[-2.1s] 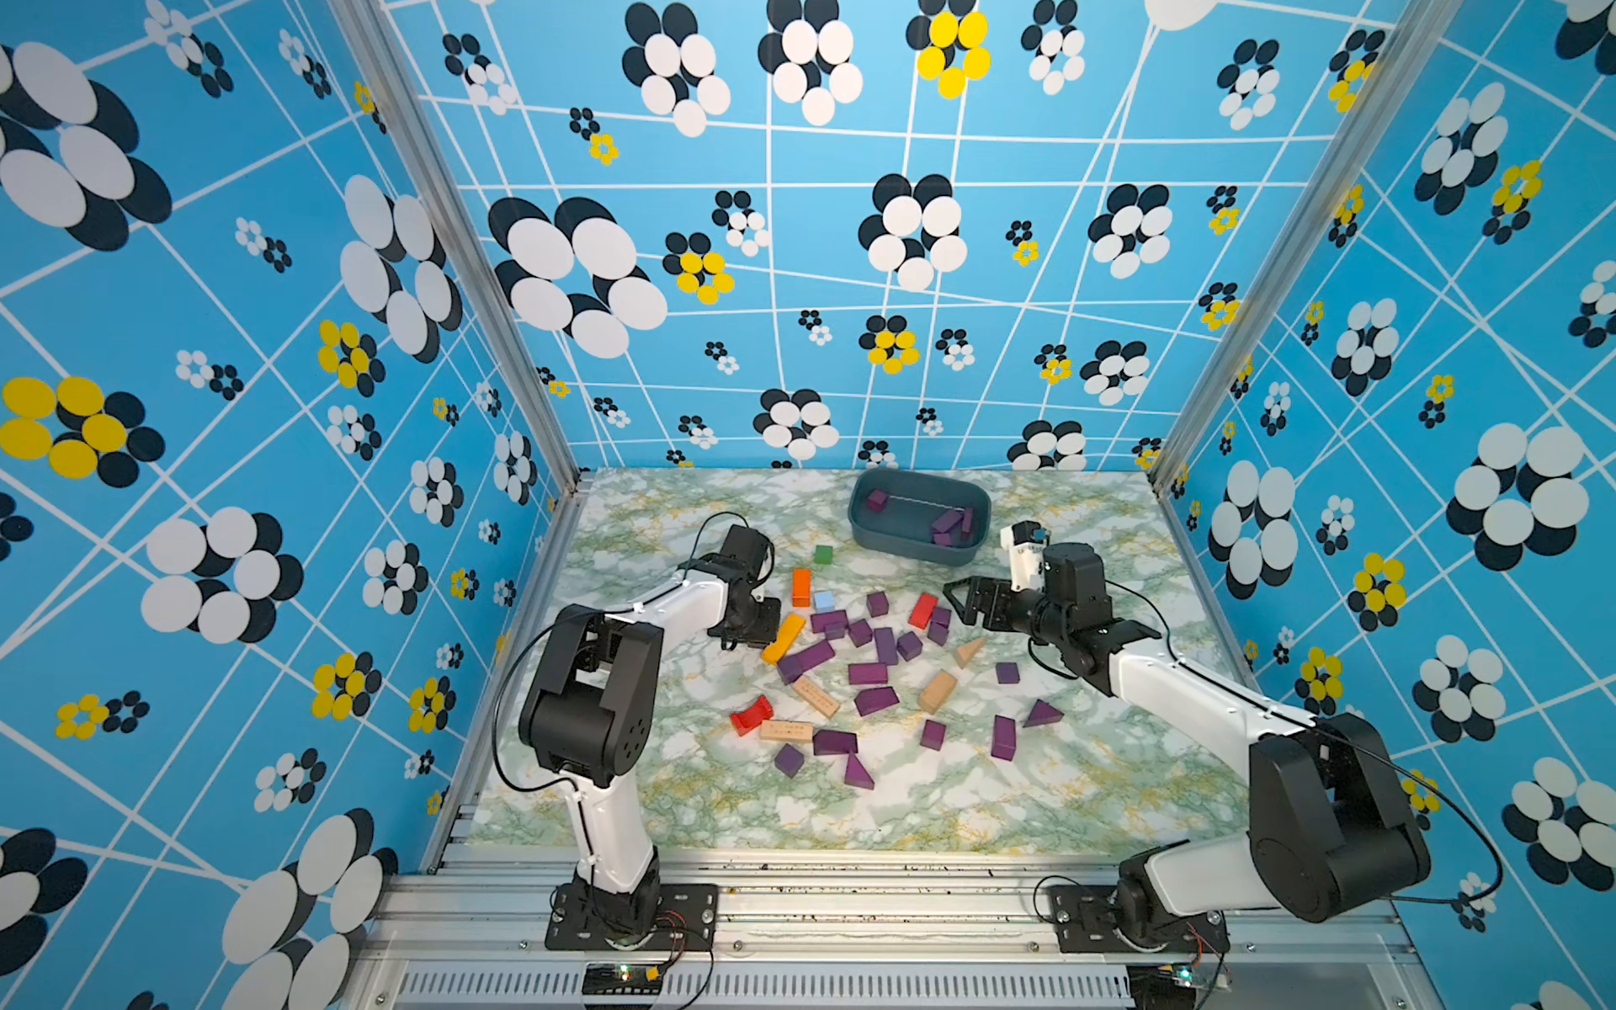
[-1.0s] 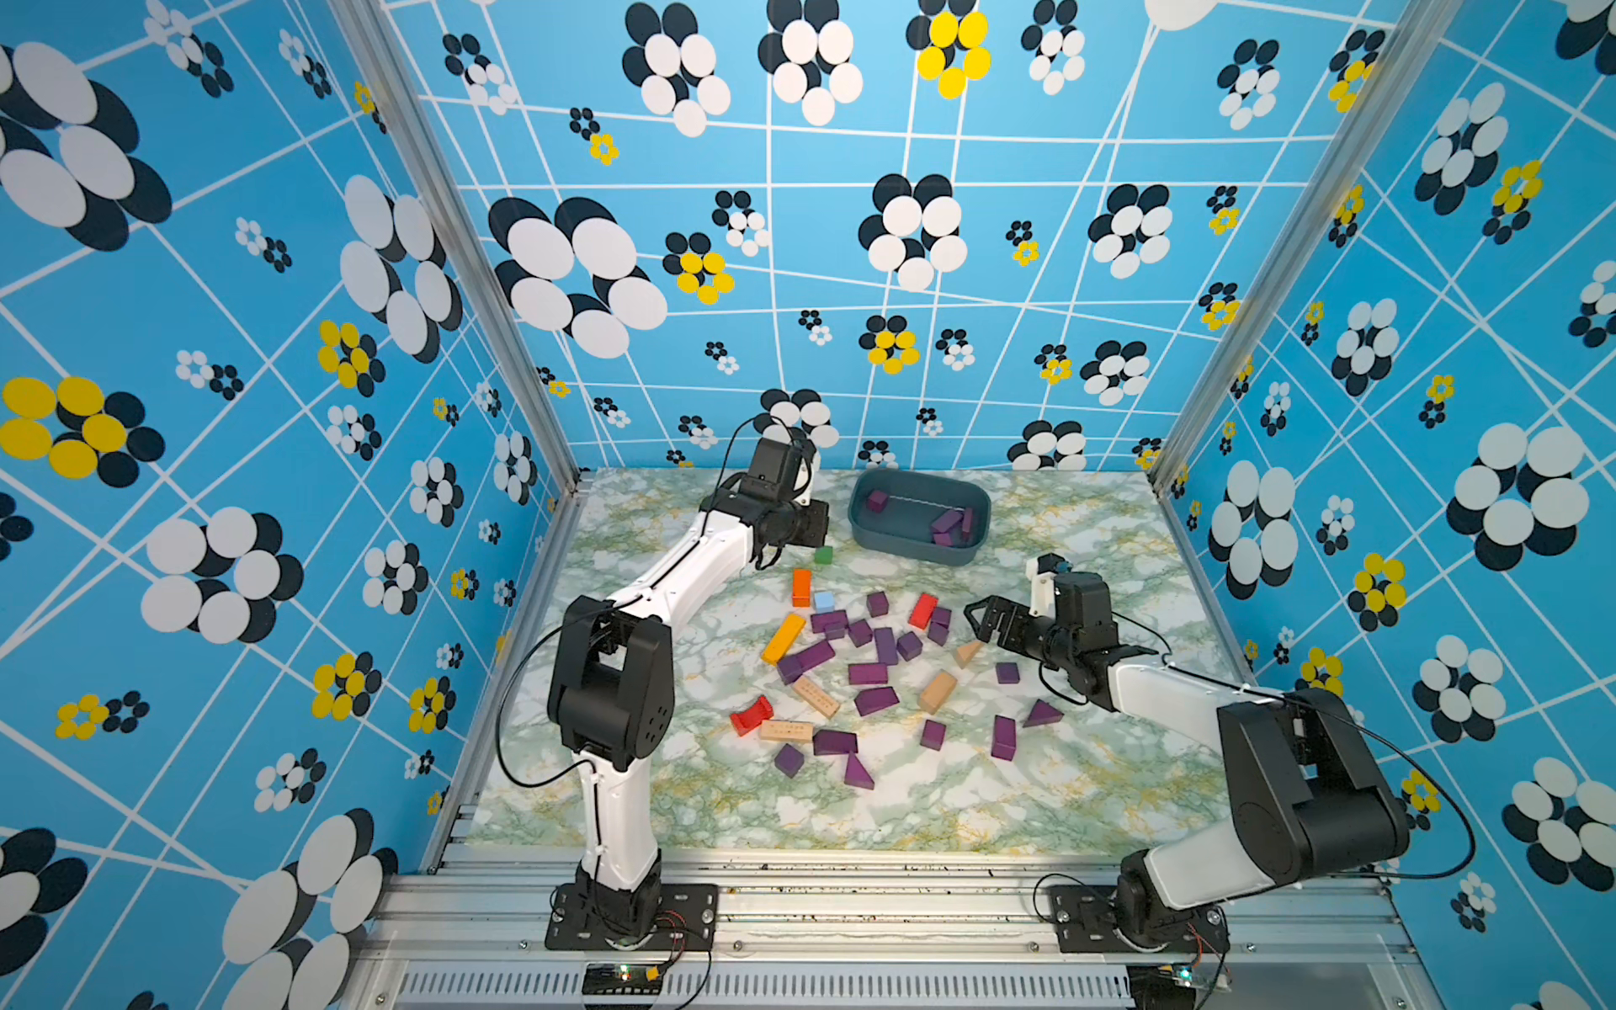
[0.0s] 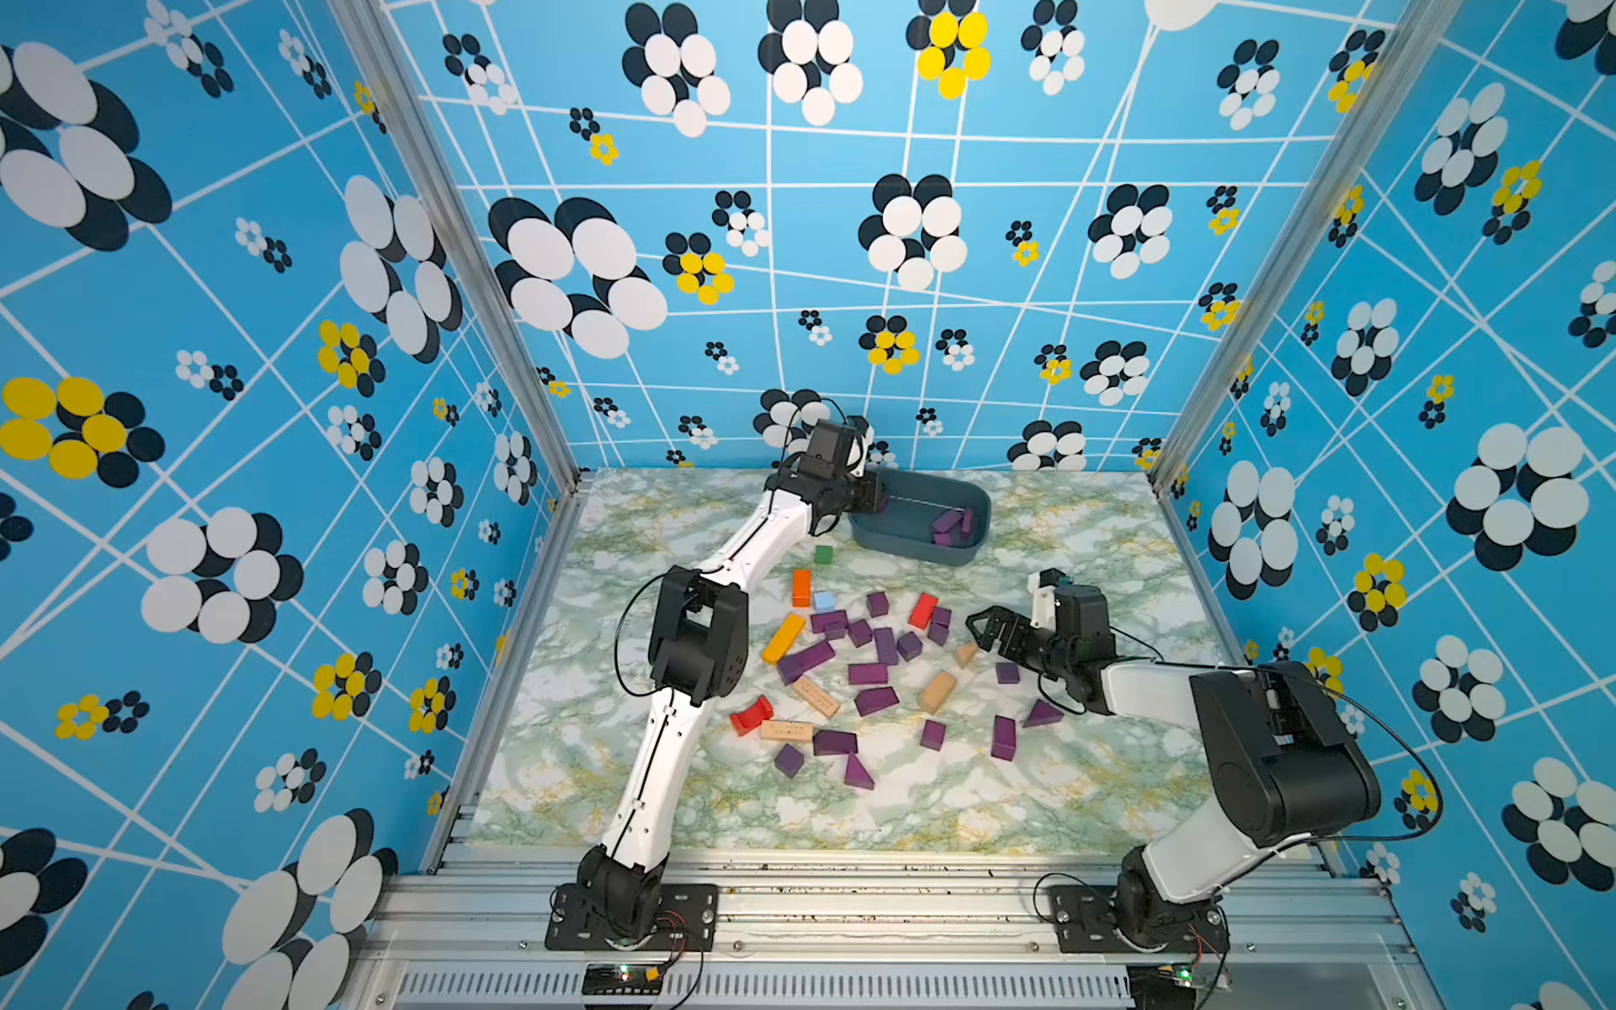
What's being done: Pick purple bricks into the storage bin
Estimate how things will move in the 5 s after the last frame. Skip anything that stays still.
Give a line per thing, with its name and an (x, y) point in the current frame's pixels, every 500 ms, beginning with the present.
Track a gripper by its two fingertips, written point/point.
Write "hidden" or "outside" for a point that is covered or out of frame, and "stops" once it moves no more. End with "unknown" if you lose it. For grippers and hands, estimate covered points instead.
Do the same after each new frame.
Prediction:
small purple block: (937, 631) (937, 631) (937, 631) (937, 631) (937, 631) (937, 631) (937, 631) hidden hidden hidden (942, 530)
robot's left gripper: (868, 488)/(886, 490) (857, 490)/(907, 497) (807, 527)/(864, 540) (750, 599)/(809, 616) (751, 609)/(807, 628) (749, 605)/(806, 624) stops
robot's right gripper: (968, 621)/(1010, 640) (975, 625)/(1018, 645) (956, 615)/(991, 626) (937, 622)/(957, 625) (938, 638)/(961, 637) (934, 633)/(958, 631) (929, 629)/(955, 626) (926, 624)/(944, 622) (929, 614)/(937, 614) (948, 512)/(956, 514) (937, 494)/(966, 501)

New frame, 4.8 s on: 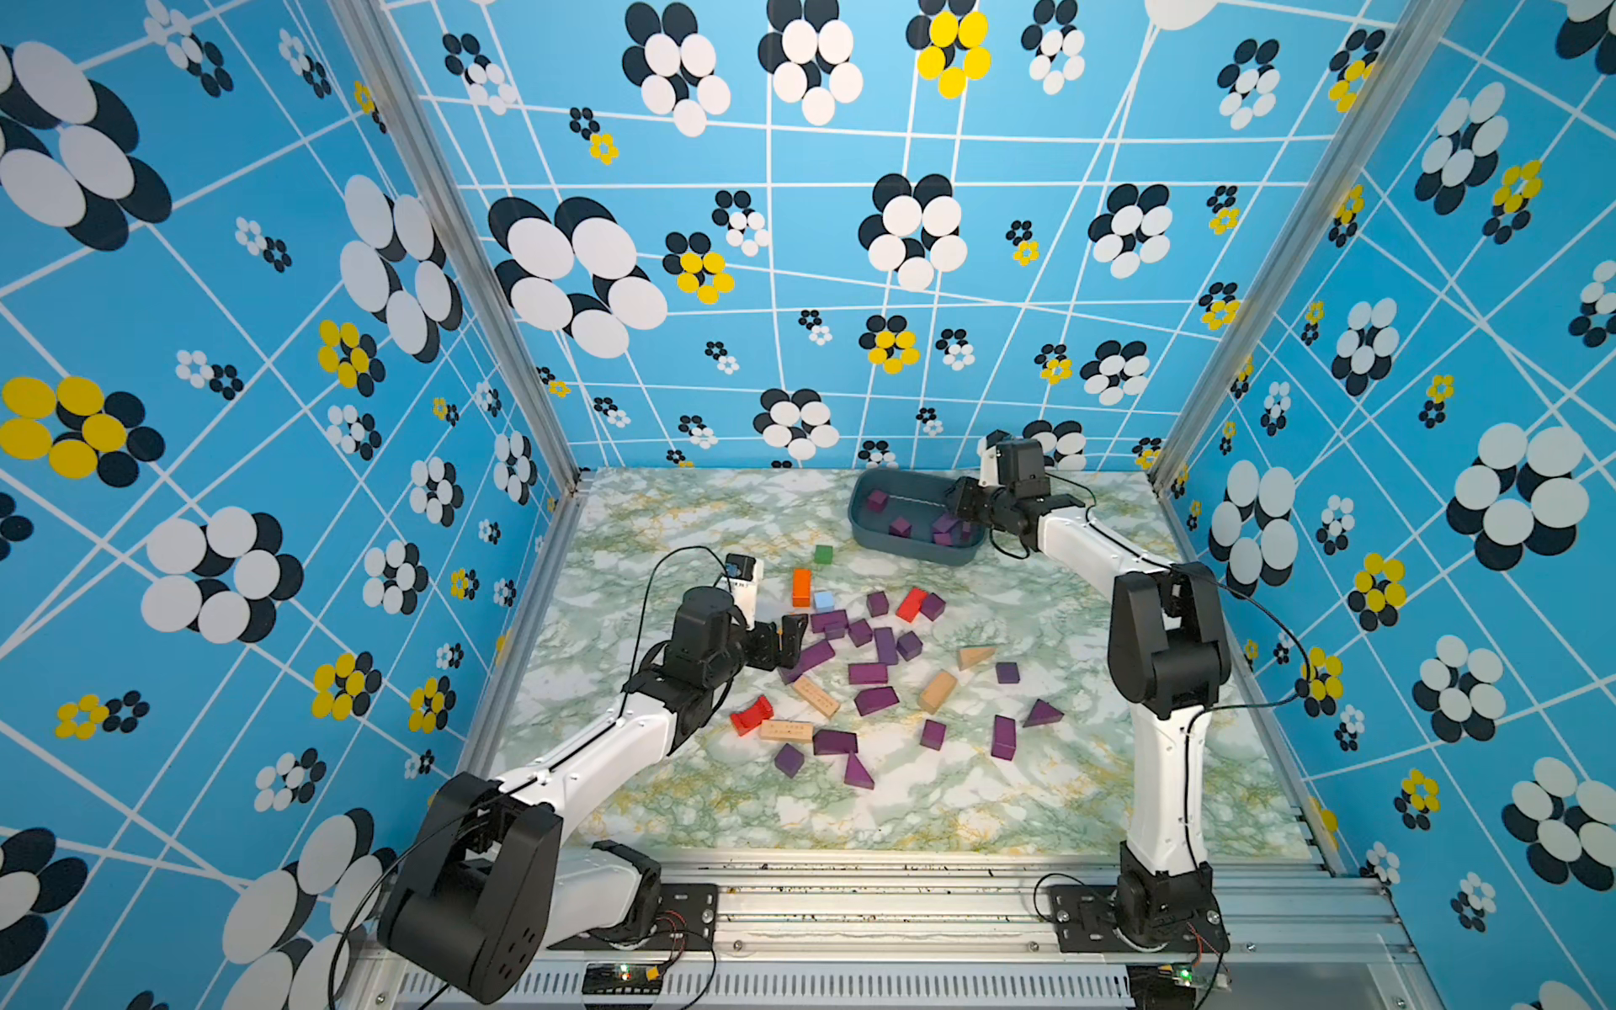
purple cube: (876, 603) (876, 603) (876, 603) hidden hidden hidden hidden hidden hidden (881, 523) (879, 523)
robot's left gripper: (750, 609)/(806, 619) (765, 599)/(819, 608) (829, 596)/(870, 604) (871, 598)/(901, 605) (867, 603)/(896, 605) (871, 602)/(889, 604) (872, 595)/(890, 596) (901, 507)/(918, 509) (881, 495)/(896, 495) (868, 496)/(917, 502) (853, 483)/(909, 497)
robot's right gripper: (943, 494)/(960, 499) (955, 507)/(988, 514) (984, 589)/(1028, 595) (999, 613)/(1052, 623) (998, 614)/(1050, 628) (996, 623)/(1048, 639) (993, 625)/(1044, 642) (987, 628)/(1036, 647) (990, 634)/(1037, 656) (991, 625)/(1032, 649) (979, 616)/(1028, 626)

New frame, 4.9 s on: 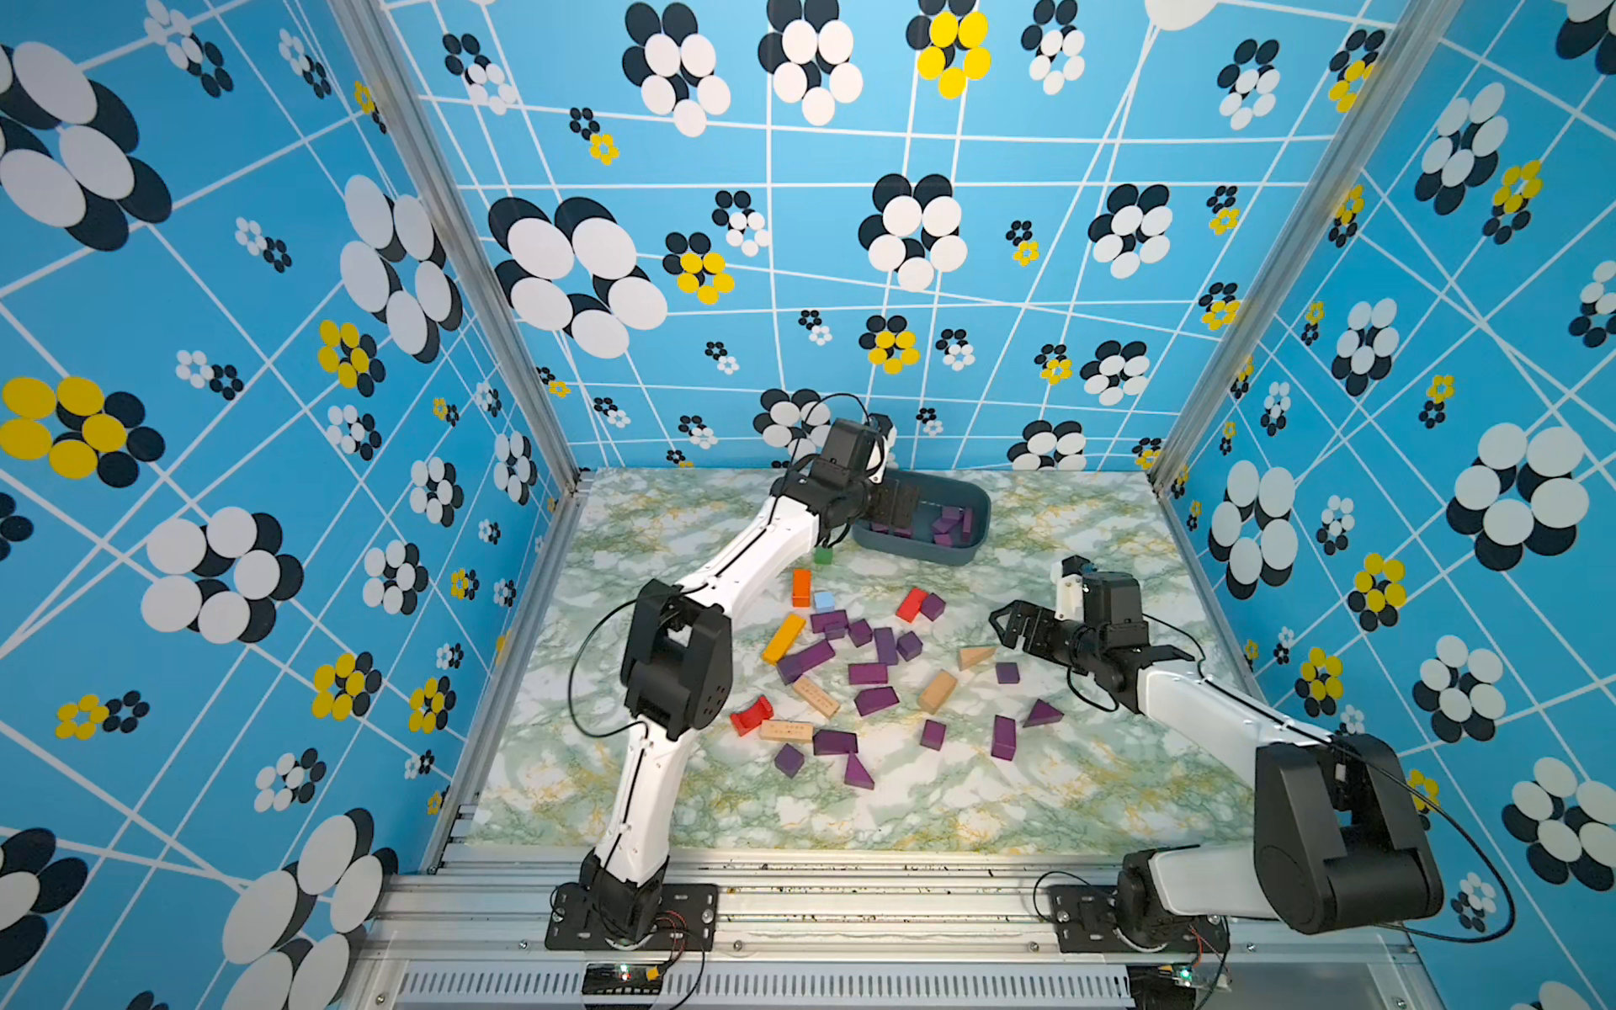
purple cube: (932, 606) (932, 606) (932, 606) (932, 606) (932, 606) hidden hidden hidden (917, 515) stops
robot's left gripper: (864, 486)/(918, 499) (794, 548)/(852, 565) (770, 580)/(826, 605) (776, 583)/(830, 610) (776, 579)/(831, 607) (774, 583)/(829, 609) (765, 590)/(820, 610) (773, 598)/(826, 616) (768, 606)/(823, 622) (791, 587)/(844, 592) (852, 599)/(906, 610)
robot's right gripper: (991, 618)/(1038, 633) (962, 607)/(1011, 605) (934, 607)/(971, 601) (927, 610)/(962, 603) (927, 611)/(956, 605) (929, 605)/(948, 601) (929, 576)/(946, 576) (936, 508)/(952, 511) (936, 487)/(970, 497) (957, 510)/(992, 519) (943, 568)/(982, 575)

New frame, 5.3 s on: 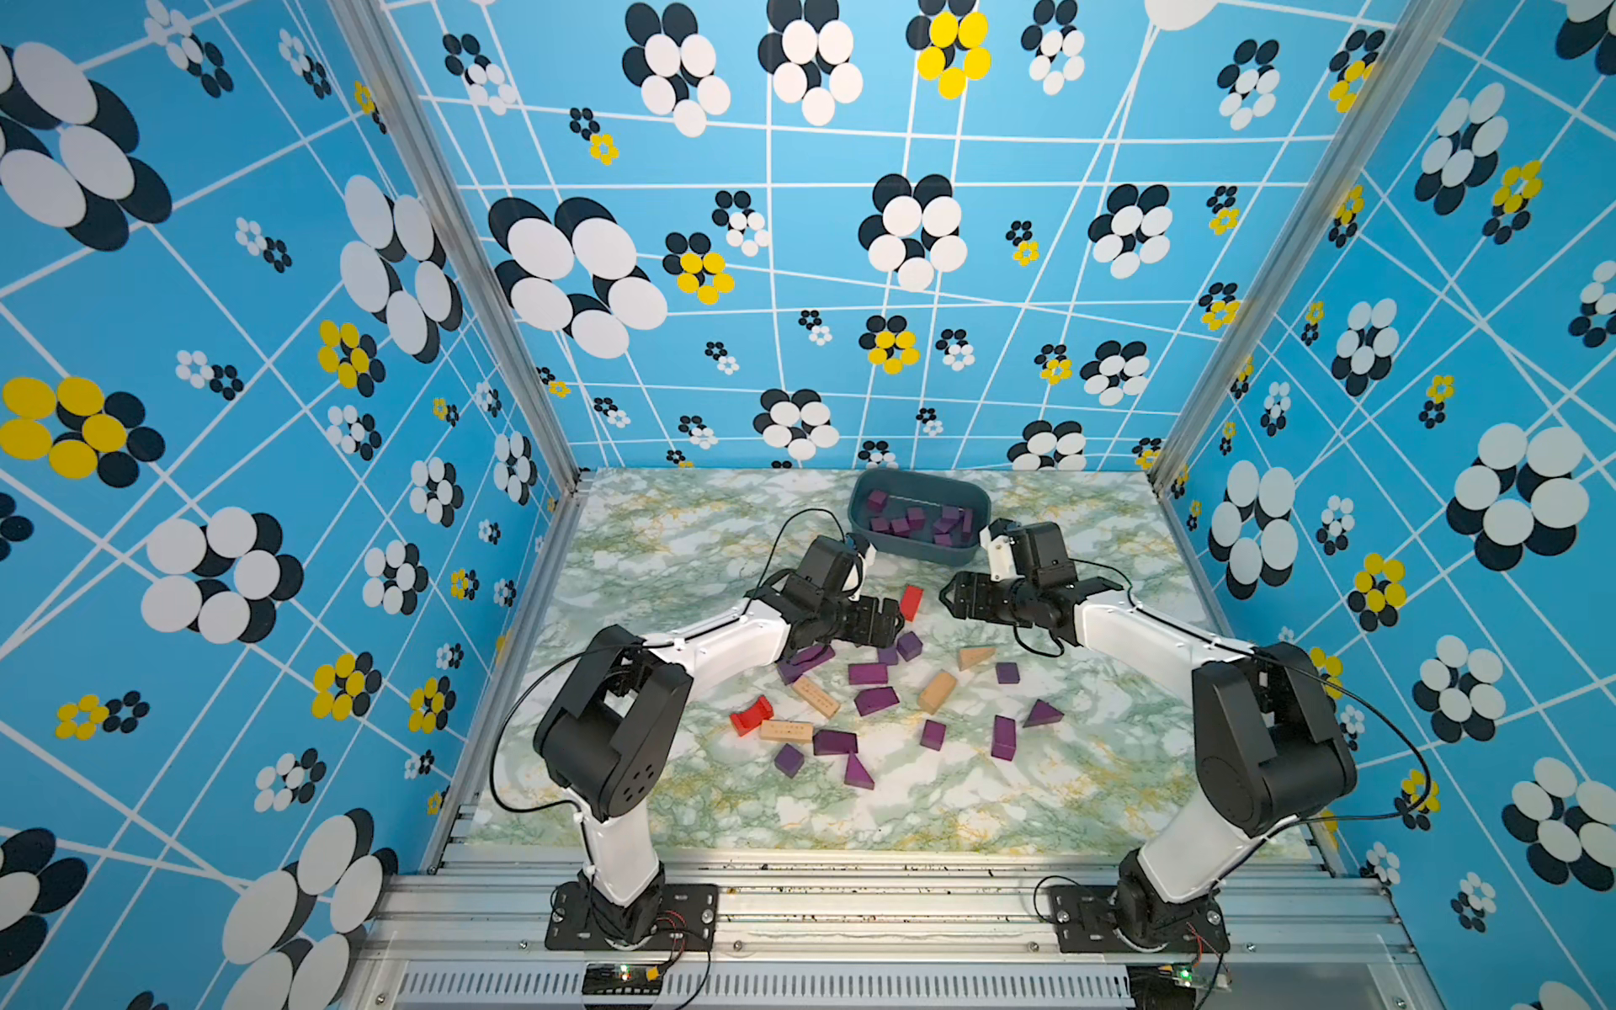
robot's left gripper: (852, 613)/(903, 622) (860, 629)/(893, 633) (846, 625)/(882, 630) (850, 626)/(881, 631) (858, 625)/(879, 629) (858, 623)/(879, 628) (864, 539)/(885, 544) (846, 491)/(866, 493) (861, 484)/(886, 486) (859, 489)/(907, 498) (823, 481)/(879, 496)
robot's right gripper: (941, 595)/(980, 601) (949, 612)/(991, 617) (950, 616)/(992, 620) (952, 616)/(994, 621) (958, 617)/(1000, 623) (964, 618)/(1006, 625) (968, 615)/(1008, 624) (966, 613)/(1007, 625) (966, 621)/(1006, 634) (974, 621)/(1018, 632) (993, 639)/(1033, 648)

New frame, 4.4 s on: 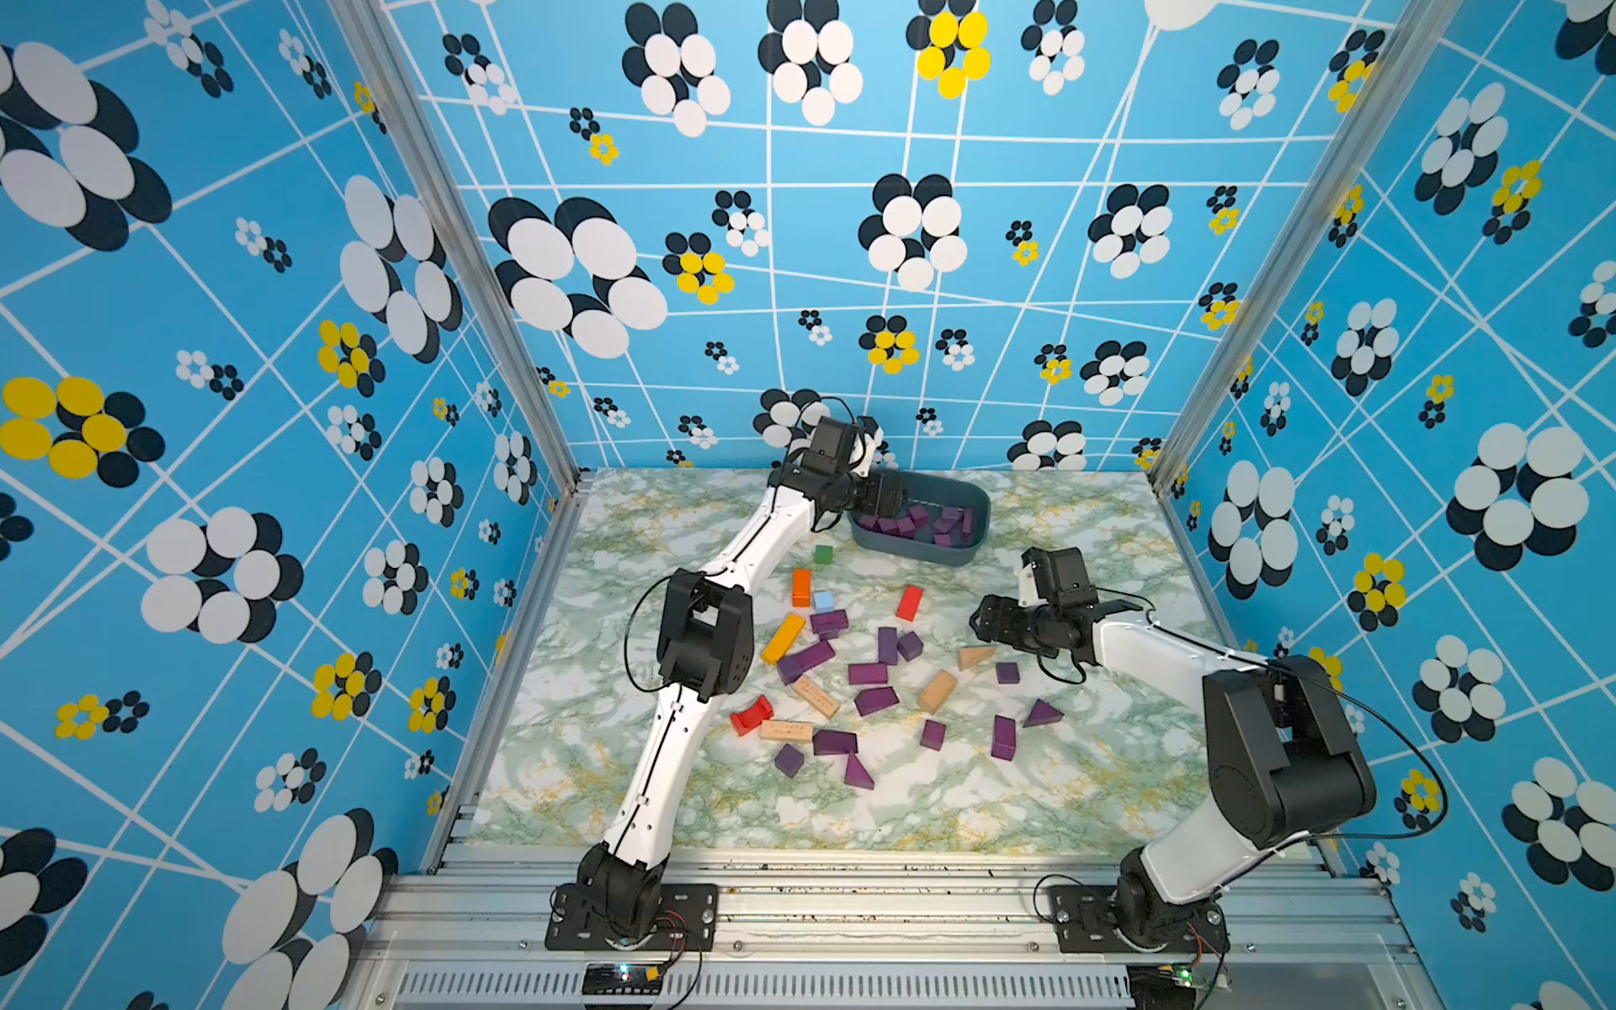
purple cube: (1007, 672) (1007, 672) (1007, 672) hidden hidden hidden (947, 525) stops
robot's left gripper: (861, 487)/(908, 495) (830, 478)/(885, 493) (802, 531)/(858, 541) (808, 530)/(862, 537) (811, 539)/(864, 546) (818, 536)/(870, 543) (816, 518)/(869, 522) (811, 548)/(865, 558) (801, 611)/(854, 618) (809, 628)/(850, 632) (818, 632)/(846, 636)
robot's right gripper: (972, 621)/(1015, 633) (992, 637)/(1033, 645) (995, 663)/(1027, 671) (999, 668)/(1028, 674) (998, 669)/(1013, 671) (976, 592)/(992, 595) (949, 501)/(979, 510) (968, 519)/(1004, 528) (995, 575)/(1033, 587) (993, 593)/(1031, 607) (991, 600)/(1027, 615)

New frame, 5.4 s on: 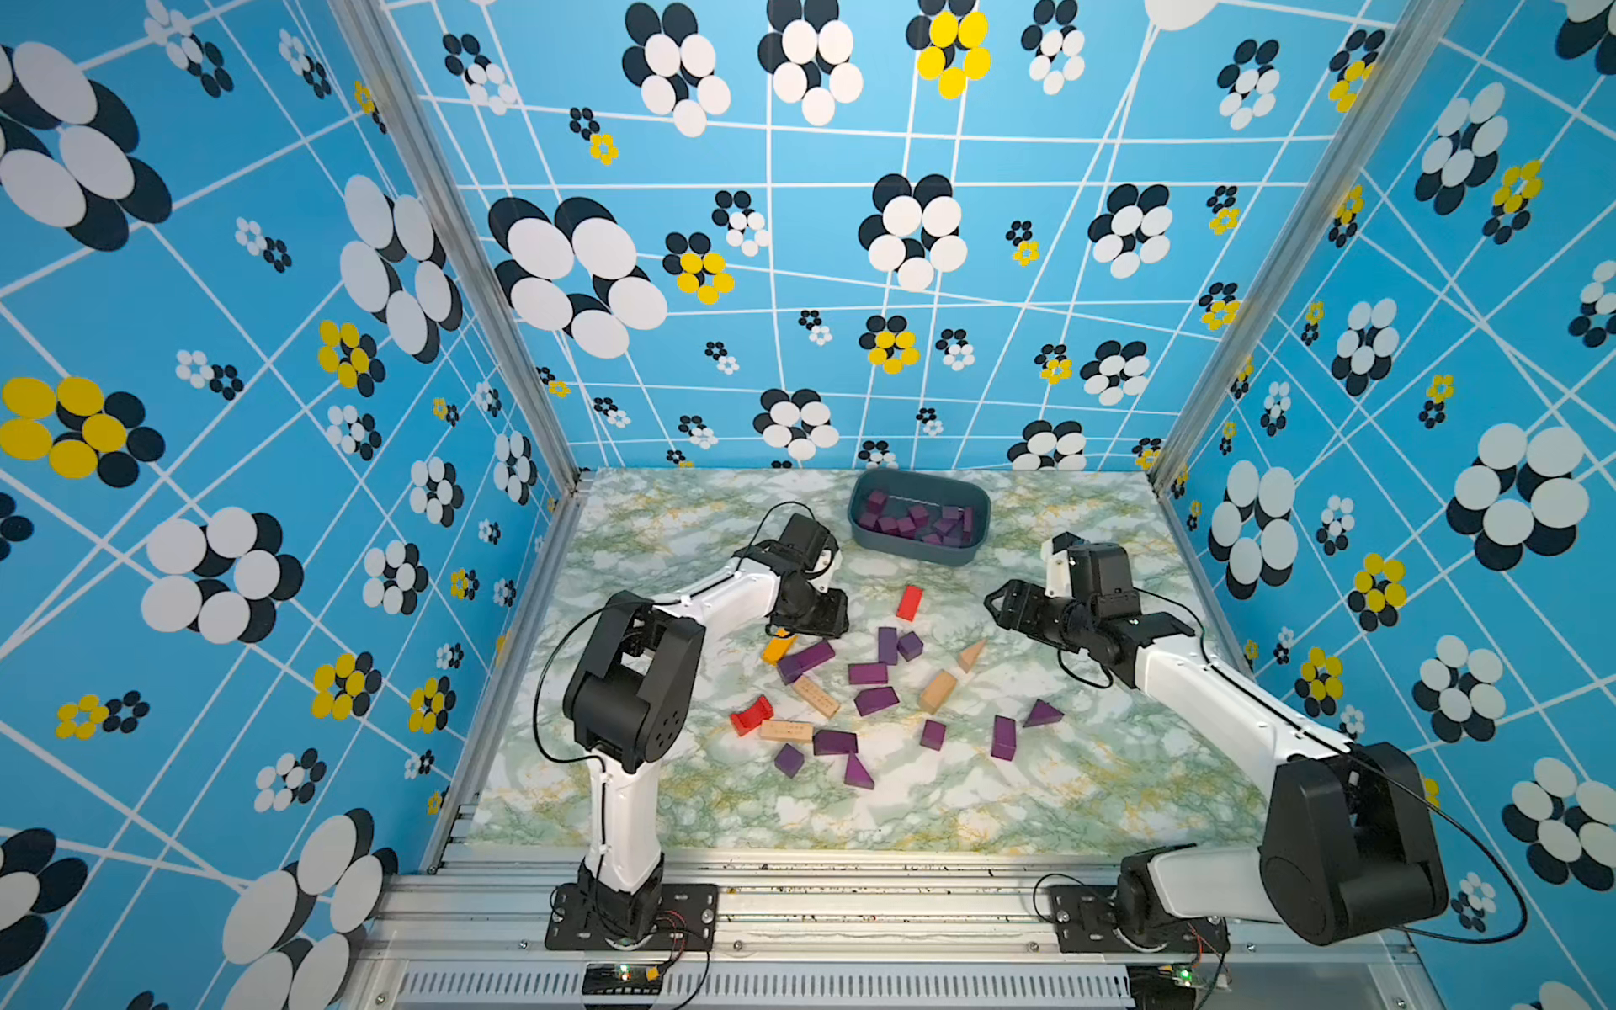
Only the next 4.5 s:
robot's left gripper: (823, 625)/(848, 628) (824, 629)/(849, 634) (827, 628)/(846, 633) (837, 606)/(857, 611) (872, 527)/(891, 532) (885, 512)/(905, 516) (867, 504)/(918, 512) (841, 559)/(888, 571) (851, 562)/(884, 573) (856, 558)/(888, 573)
robot's right gripper: (987, 601)/(1024, 615) (990, 604)/(1029, 617) (992, 604)/(1031, 617) (990, 610)/(1042, 628) (993, 619)/(1044, 641) stops

